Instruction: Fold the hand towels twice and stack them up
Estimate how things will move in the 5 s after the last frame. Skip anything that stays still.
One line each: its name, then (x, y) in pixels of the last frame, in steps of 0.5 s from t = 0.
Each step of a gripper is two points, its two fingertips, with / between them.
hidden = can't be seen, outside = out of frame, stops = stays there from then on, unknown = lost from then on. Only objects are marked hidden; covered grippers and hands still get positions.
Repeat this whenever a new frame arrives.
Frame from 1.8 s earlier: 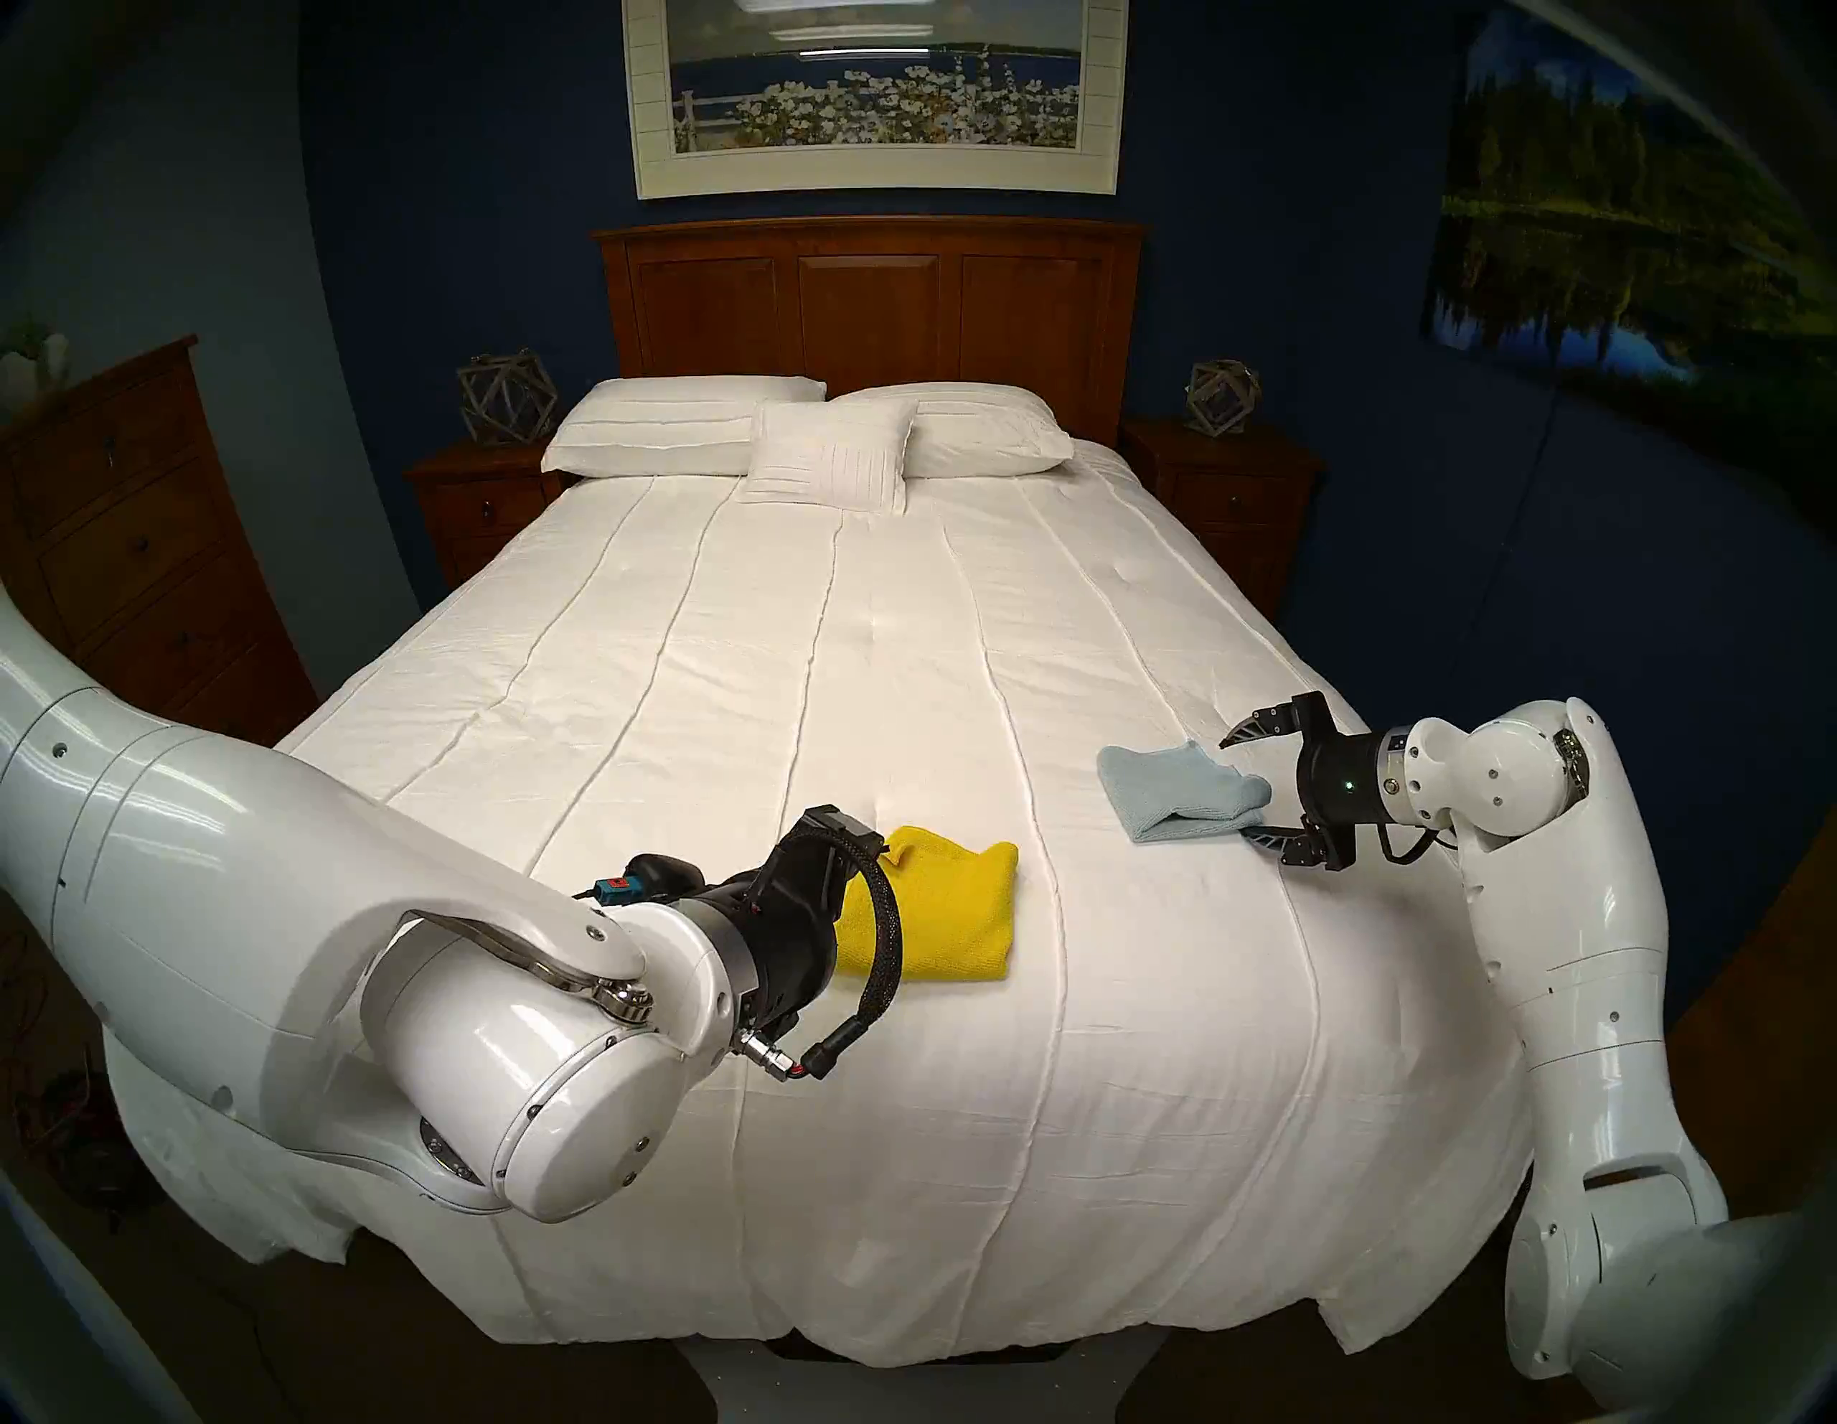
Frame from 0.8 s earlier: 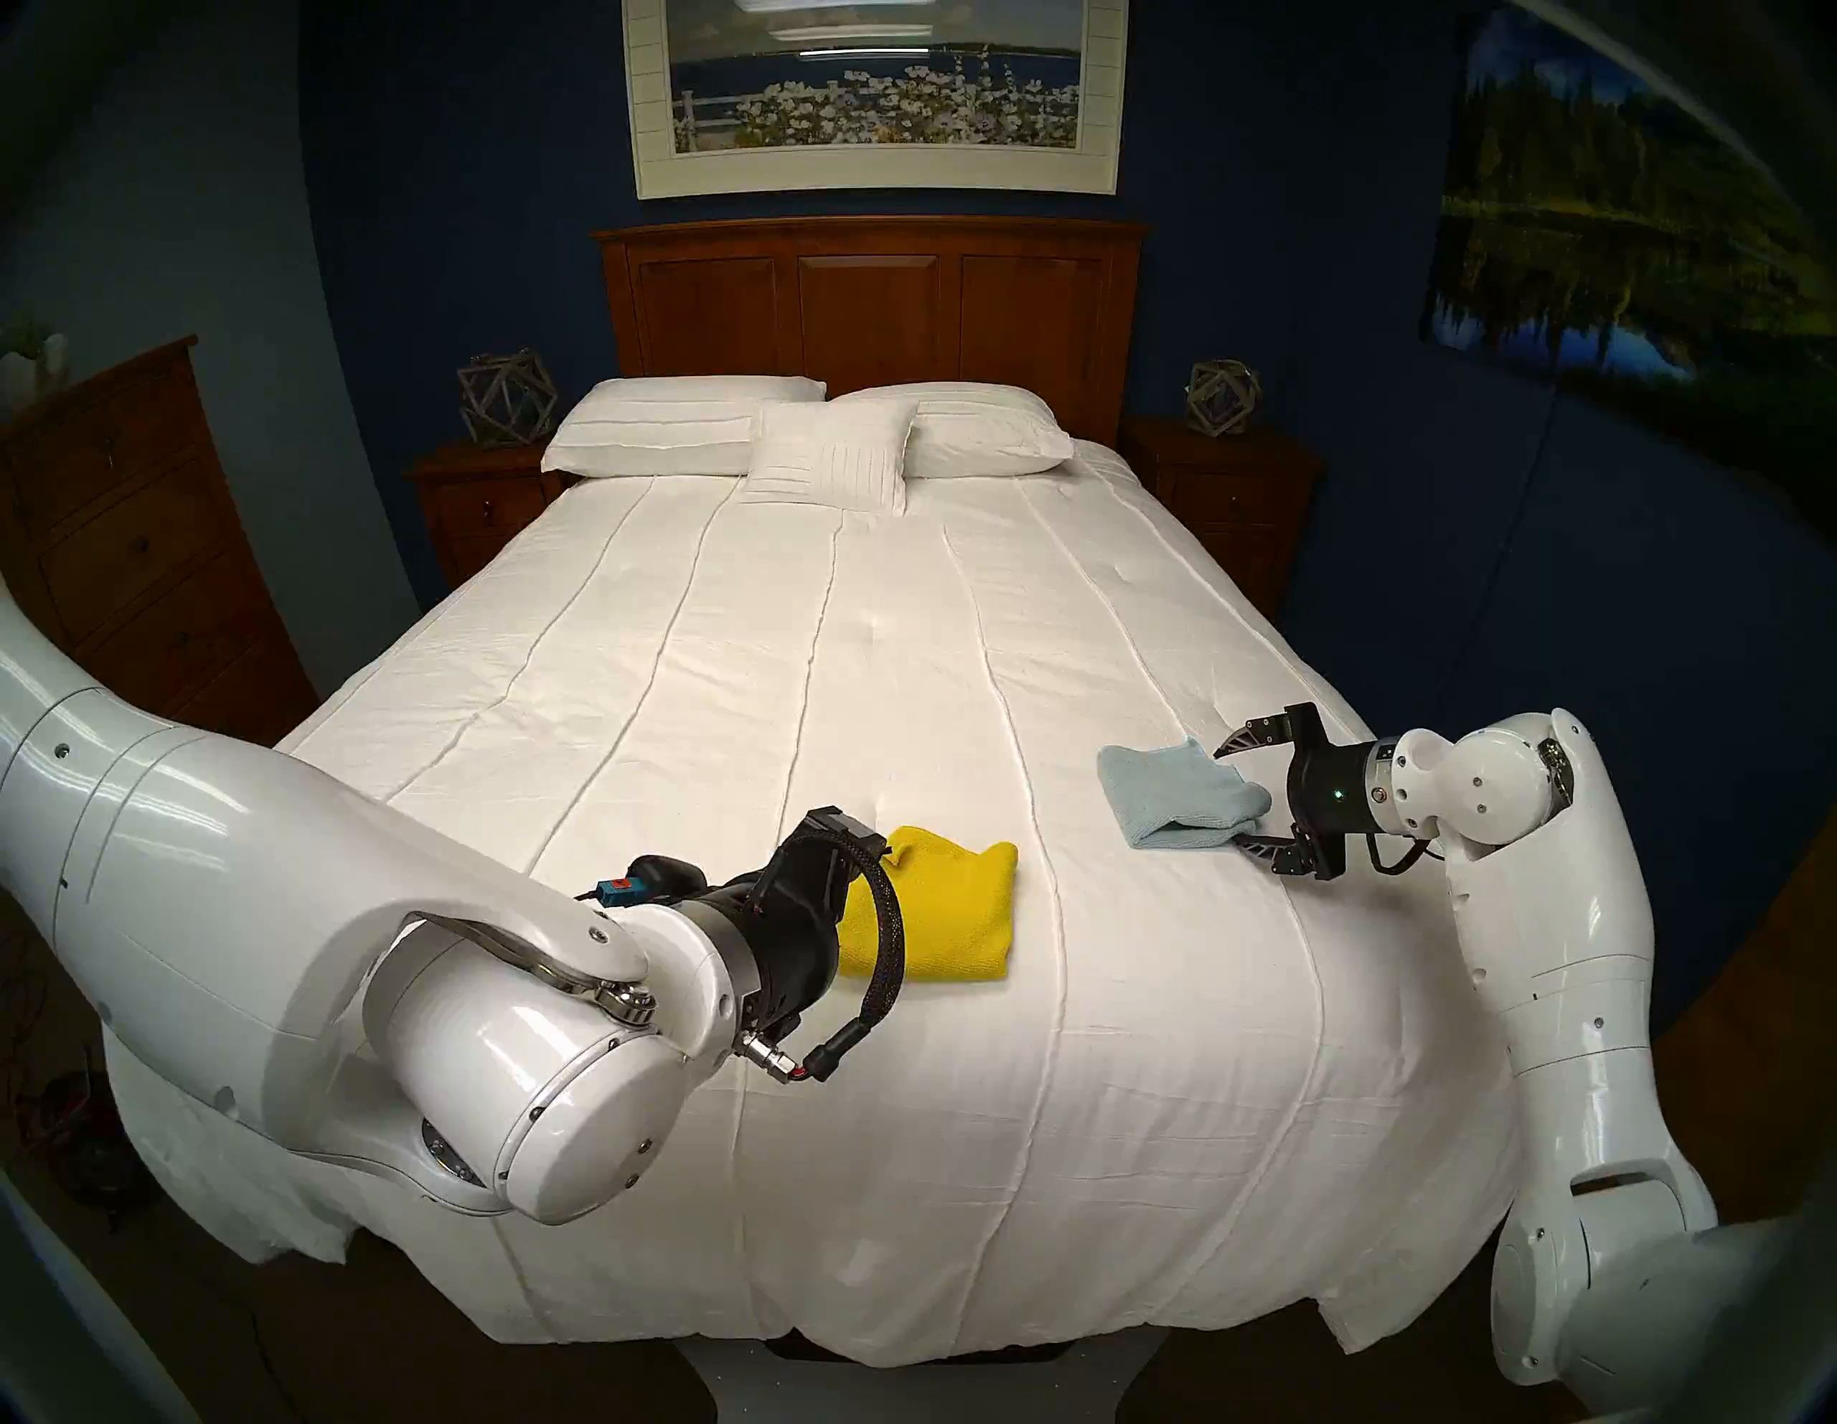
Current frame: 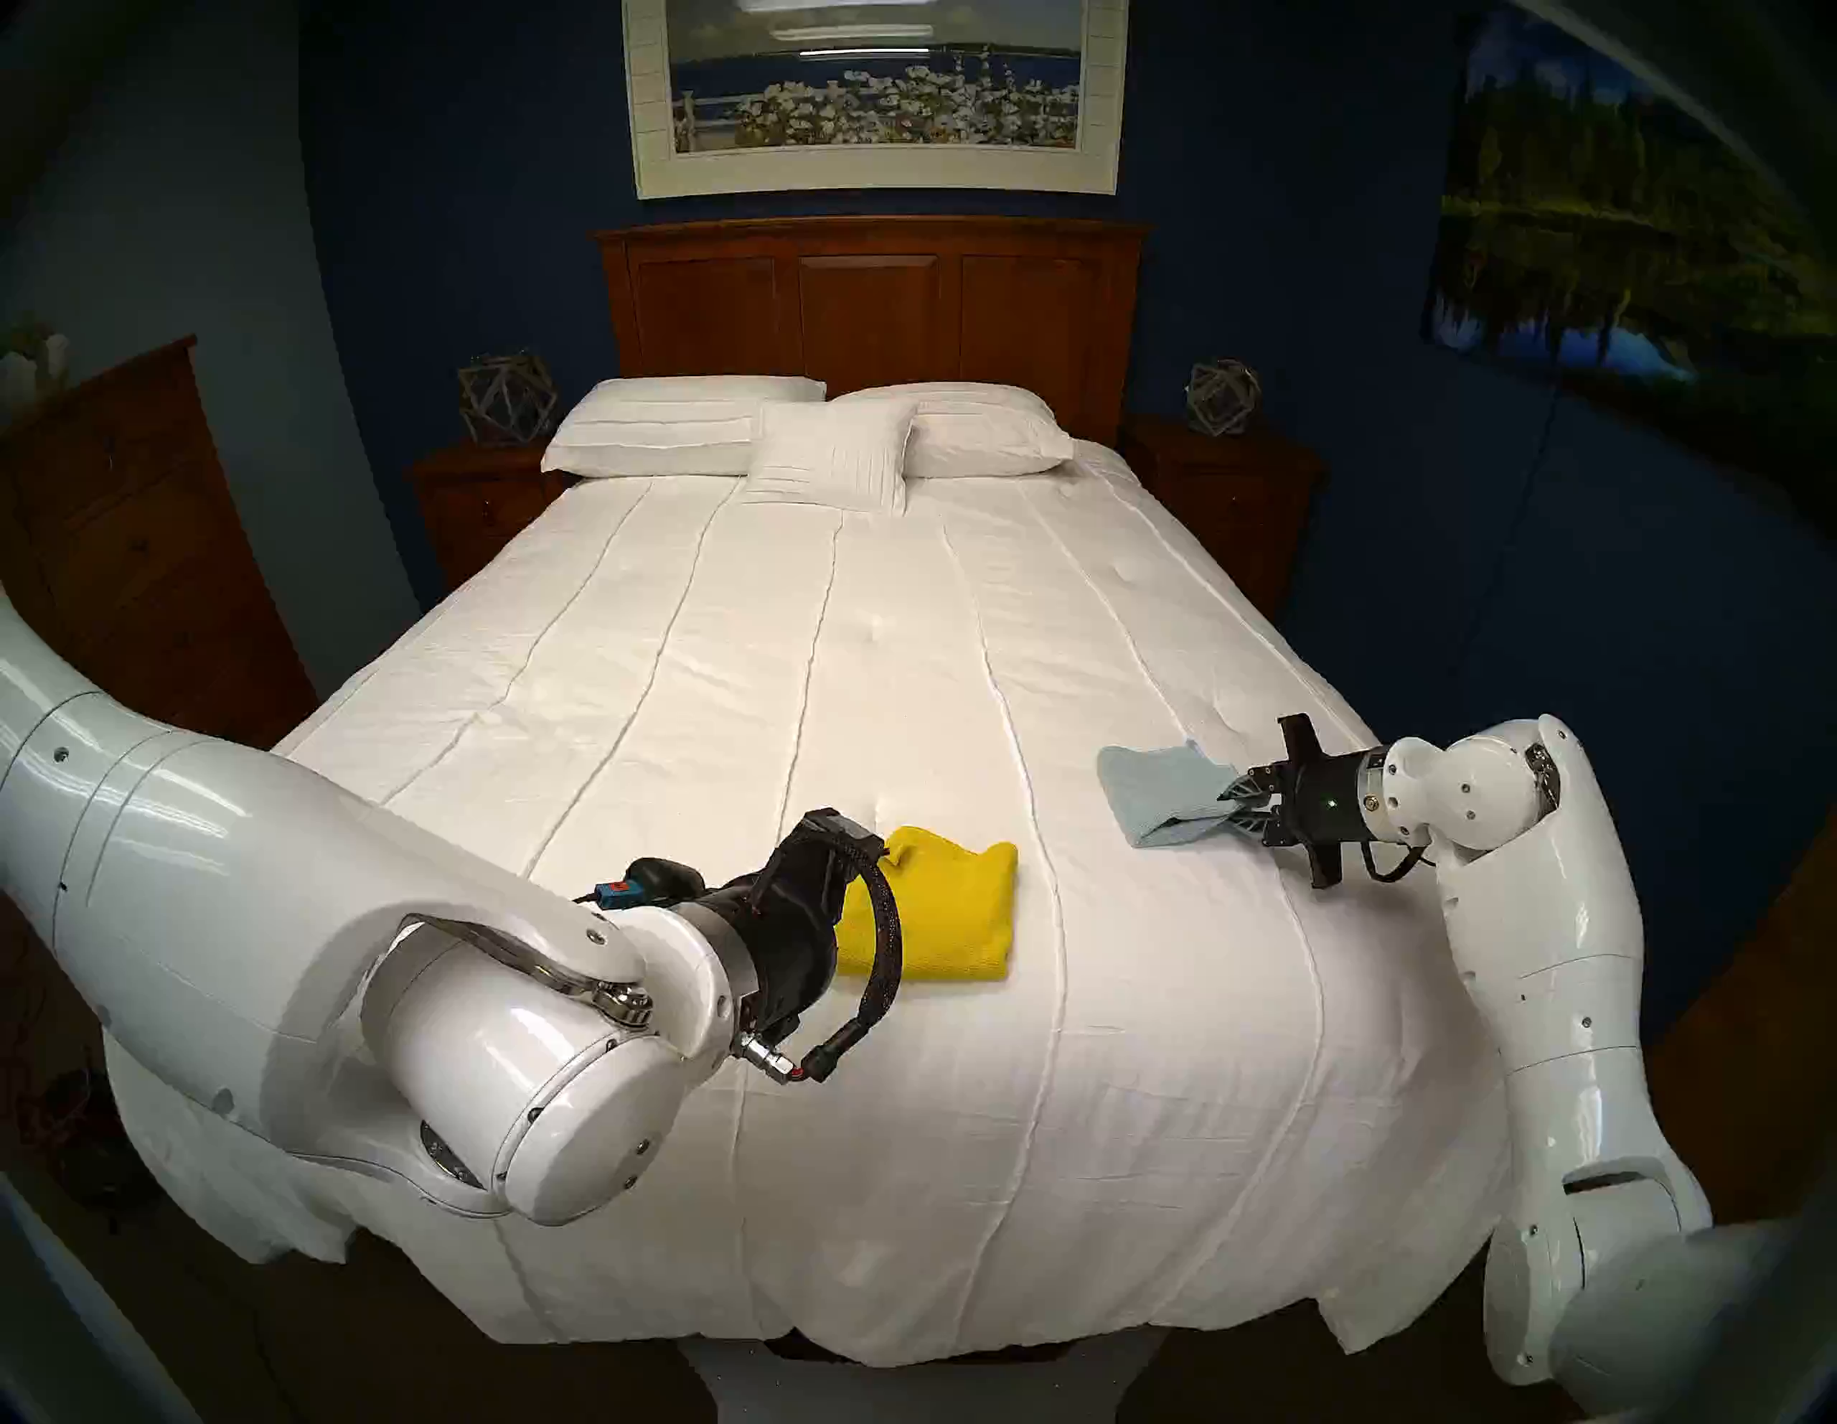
light blue hand towel: (1174, 795) (1177, 792) (1154, 778) (1120, 760) (1086, 741) (1025, 725) (979, 725) (964, 752) (950, 778) (936, 818) (921, 844)
robot's left gripper: (833, 950)/(876, 853) (836, 952)/(879, 855) (840, 957)/(884, 861) (831, 950)/(874, 853) (824, 953)/(868, 856) (809, 945)/(852, 848) (802, 937)/(845, 842) (780, 930)/(823, 834) (731, 911)/(770, 814) stops
robot's right gripper: (1226, 836)/(1215, 777) (1227, 801)/(1227, 799) (1198, 755)/(1197, 752) (1148, 715)/(1147, 711) (1121, 688)/(1120, 685) (1048, 669)/(1048, 666) (1004, 658)/(1003, 654) (1014, 688)/(1014, 685) (986, 720)/(985, 717) (972, 760)/(971, 756) (953, 786)/(952, 783)

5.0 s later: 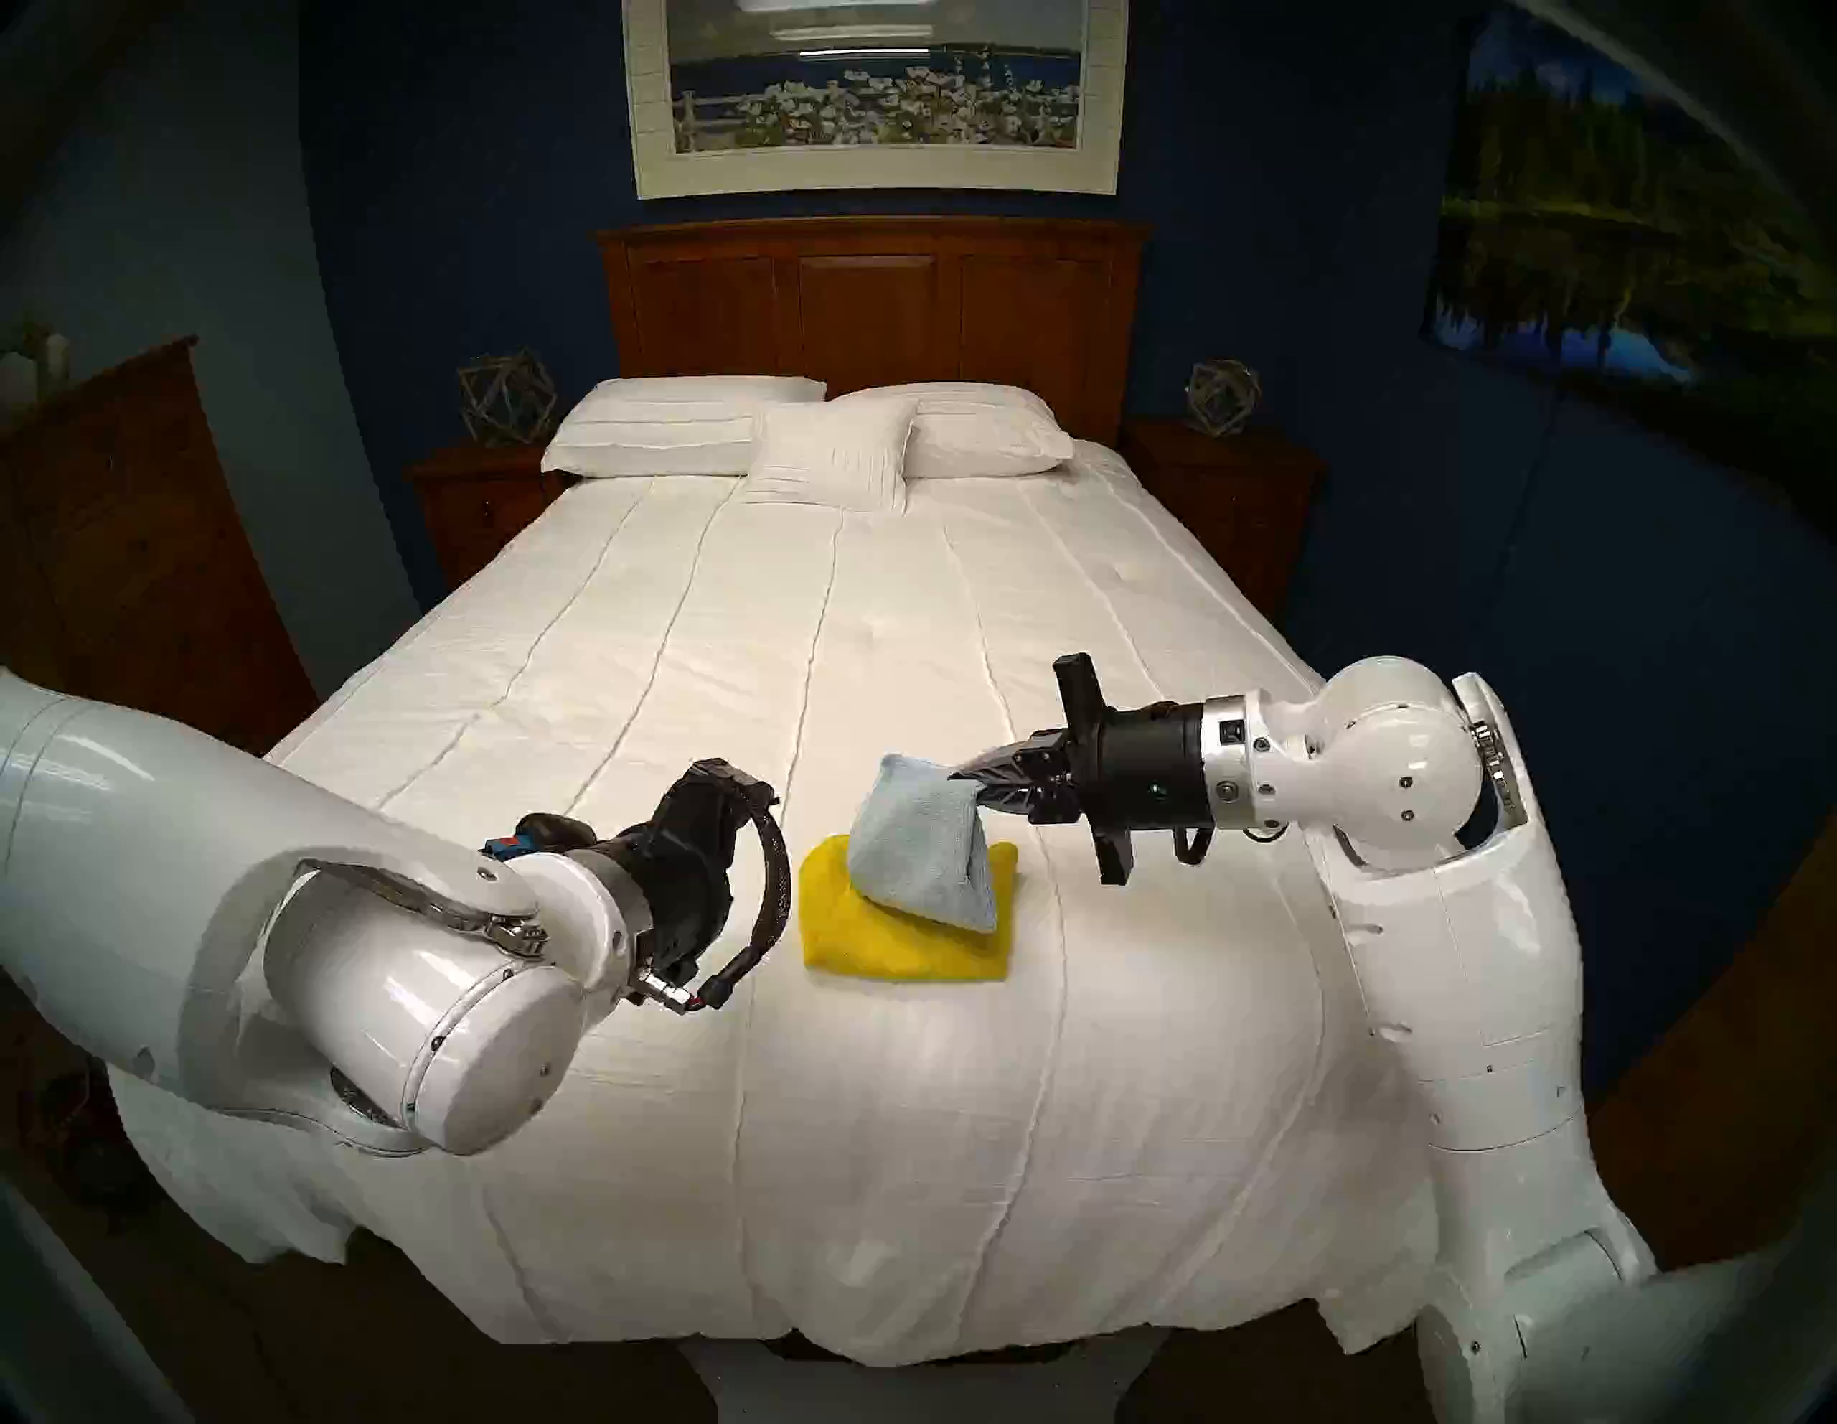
light blue hand towel: (921, 844) (911, 856) (900, 868) (903, 878) (919, 878) (930, 881) (940, 881) stops
robot's left gripper: (729, 900)/(767, 803) (732, 896)/(770, 799) (732, 894)/(772, 797) (733, 891)/(773, 795) (734, 890)/(774, 793) (733, 888)/(773, 791) (732, 887)/(773, 790) (732, 887)/(772, 790) (732, 886)/(772, 790) (754, 870)/(796, 773) (797, 890)/(841, 797)
robot's right gripper: (953, 786)/(952, 783) (937, 771)/(936, 767) (928, 793)/(927, 789) (942, 818)/(941, 815) (966, 827)/(965, 824) (991, 851)/(989, 848) (1001, 869)/(999, 867) (1018, 868)/(1000, 848) (1050, 875)/(997, 816) (1115, 869)/(1059, 804) (1148, 868)/(1095, 799)

